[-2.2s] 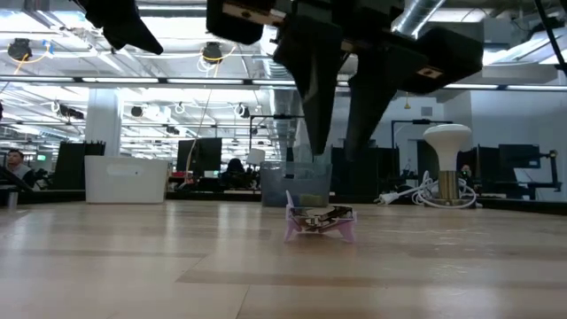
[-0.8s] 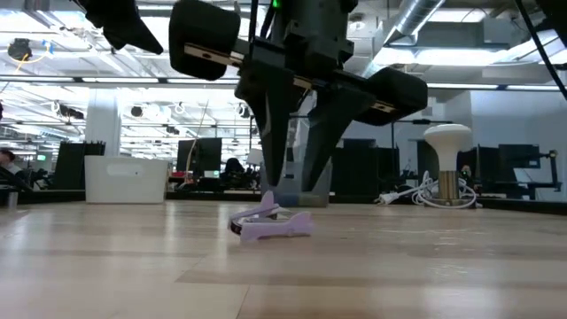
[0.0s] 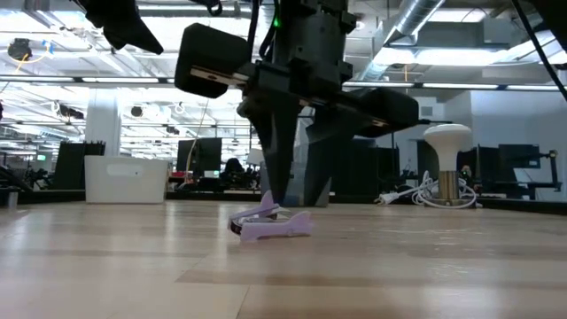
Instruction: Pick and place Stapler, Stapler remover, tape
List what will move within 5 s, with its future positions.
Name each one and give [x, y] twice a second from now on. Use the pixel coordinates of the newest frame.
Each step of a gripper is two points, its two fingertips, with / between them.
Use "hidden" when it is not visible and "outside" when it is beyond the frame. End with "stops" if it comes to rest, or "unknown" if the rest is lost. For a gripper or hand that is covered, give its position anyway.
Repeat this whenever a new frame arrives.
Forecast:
purple staple remover: [270, 222] [270, 222] [270, 222] [271, 220] [273, 217] [273, 215] [267, 212] [269, 189] [277, 118] [269, 107] [260, 96]
robot's right gripper: [280, 203]/[305, 206] [268, 195]/[295, 200] [245, 177]/[270, 184] [250, 184]/[276, 190] [252, 212]/[279, 218] [255, 226]/[277, 231] [261, 220]/[262, 220] [264, 187]/[264, 187] [271, 120]/[271, 120] [269, 99]/[269, 99] [259, 98]/[259, 98]

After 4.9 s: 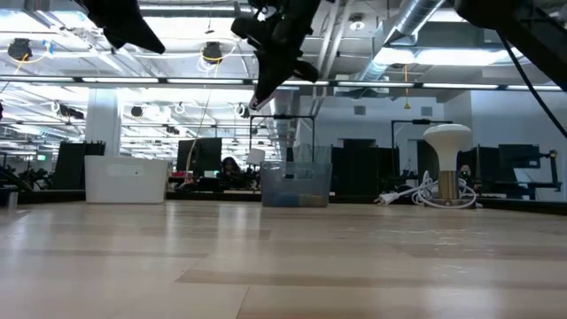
purple staple remover: [263, 98] [246, 89] [214, 59] [193, 54] [187, 63] [209, 50] [232, 34] [231, 33] [231, 34] [235, 36] [240, 37]
robot's left gripper: [164, 52]/[164, 52] [162, 49]/[162, 49] [153, 39]/[153, 39] [129, 37]/[130, 37] [131, 38]/[131, 38] [133, 61]/[133, 61] [177, 49]/[179, 48] [193, 47]/[197, 41] [206, 43]/[209, 33] [215, 29]/[217, 20] [228, 44]/[230, 34]
robot's right gripper: [260, 98]/[260, 98] [244, 88]/[244, 88] [212, 52]/[212, 52] [193, 49]/[193, 49] [176, 78]/[176, 78] [217, 36]/[217, 36] [233, 35]/[233, 35] [228, 28]/[228, 28] [231, 33]/[231, 33] stops

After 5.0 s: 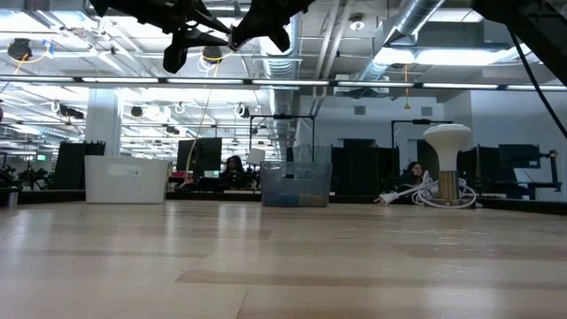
purple staple remover: [240, 37] [239, 38] [236, 37] [236, 38] [236, 38] [234, 42] [215, 46] [174, 81] [146, 117] [143, 144] [142, 159]
robot's left gripper: [228, 44]/[230, 34] [227, 45]/[230, 34] [231, 58]/[236, 40] [233, 50]/[235, 43] [233, 47]/[234, 44] [233, 50]/[233, 47] [222, 50]/[222, 48] [161, 83]/[162, 83] [141, 127]/[142, 126] [139, 157]/[140, 157] [134, 165]/[140, 166]
robot's right gripper: [232, 33]/[232, 33] [234, 35]/[234, 35] [232, 31]/[232, 31] [232, 32]/[232, 32] [232, 32]/[232, 32] [235, 31]/[238, 40] [274, 26]/[276, 34] [294, 8]/[295, 11] stops

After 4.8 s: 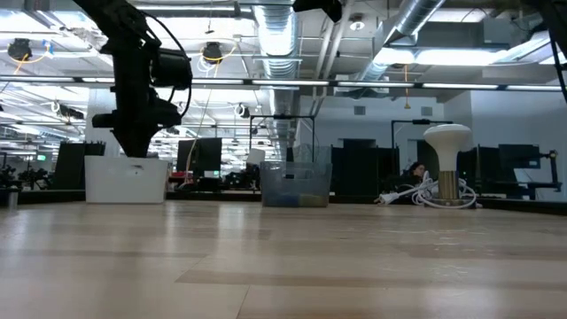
teal tape roll: hidden hidden hidden hidden hidden hidden hidden hidden hidden [16, 129] [148, 65]
robot's left gripper: [138, 165]/[139, 165] [135, 164]/[144, 166] [157, 123]/[157, 123] [140, 68]/[140, 68] [78, 63]/[78, 63] outside outside outside outside [21, 176]/[15, 174] [243, 34]/[243, 32]
robot's right gripper: [294, 9]/[294, 9] [294, 9]/[294, 9] outside outside outside outside outside outside outside outside outside

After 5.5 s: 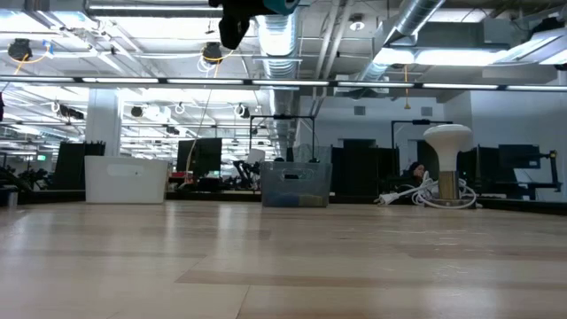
teal tape roll: [281, 1] hidden hidden hidden hidden hidden [308, 1] [326, 3] [380, 4] [477, 15] [524, 28]
robot's left gripper: [292, 3]/[292, 0] outside outside outside outside outside [313, 3]/[314, 1] [303, 5]/outside [276, 6]/outside stops

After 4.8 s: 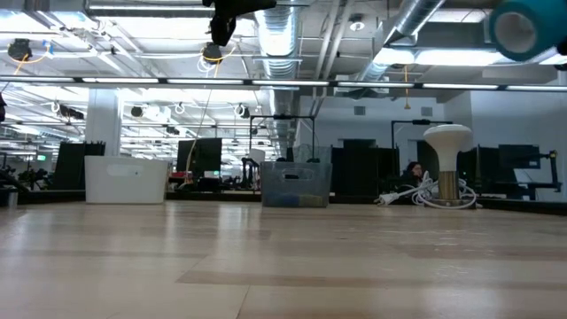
robot's left gripper: [275, 3]/outside [275, 3]/outside [275, 3]/outside [275, 3]/outside [275, 3]/outside outside outside outside outside outside [140, 21]/[140, 21]
robot's right gripper: outside/[519, 3] outside outside outside outside outside outside outside outside outside [457, 23]/[457, 23]

